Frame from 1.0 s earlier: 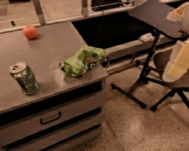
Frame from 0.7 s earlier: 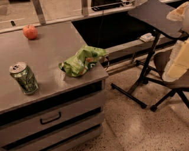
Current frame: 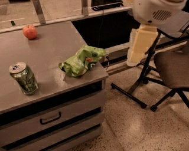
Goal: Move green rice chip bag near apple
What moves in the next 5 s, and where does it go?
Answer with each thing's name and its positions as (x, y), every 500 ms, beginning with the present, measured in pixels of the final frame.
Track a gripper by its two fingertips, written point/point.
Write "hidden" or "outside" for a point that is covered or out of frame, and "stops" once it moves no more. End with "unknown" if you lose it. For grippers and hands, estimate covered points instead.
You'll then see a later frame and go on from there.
green rice chip bag: (82, 61) (82, 61) (82, 61) (83, 60) (85, 58) (87, 56) (87, 55) (84, 51) (78, 39) (72, 30) (65, 26)
robot gripper: (131, 64)/(124, 4) (112, 68)/(100, 18) (92, 72)/(77, 32) (87, 74)/(73, 43) (79, 71)/(72, 54) (80, 65)/(75, 50) (80, 62)/(76, 48) (77, 58)/(73, 44) (71, 47)/(67, 31) (66, 39)/(62, 22) (61, 35)/(54, 18)

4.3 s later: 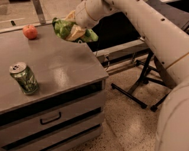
green rice chip bag: (74, 31) (67, 27) (60, 24) (54, 23) (49, 27) (47, 33) (46, 35) (45, 36) stops
robot gripper: (68, 40)/(64, 23) (62, 36)/(57, 20) (57, 32)/(49, 16) (51, 31)/(43, 16) (48, 35)/(38, 22) (46, 41)/(36, 28) (45, 44)/(35, 30) (45, 45)/(34, 31) (47, 46)/(32, 27) (48, 47)/(29, 21) (49, 47)/(28, 19)

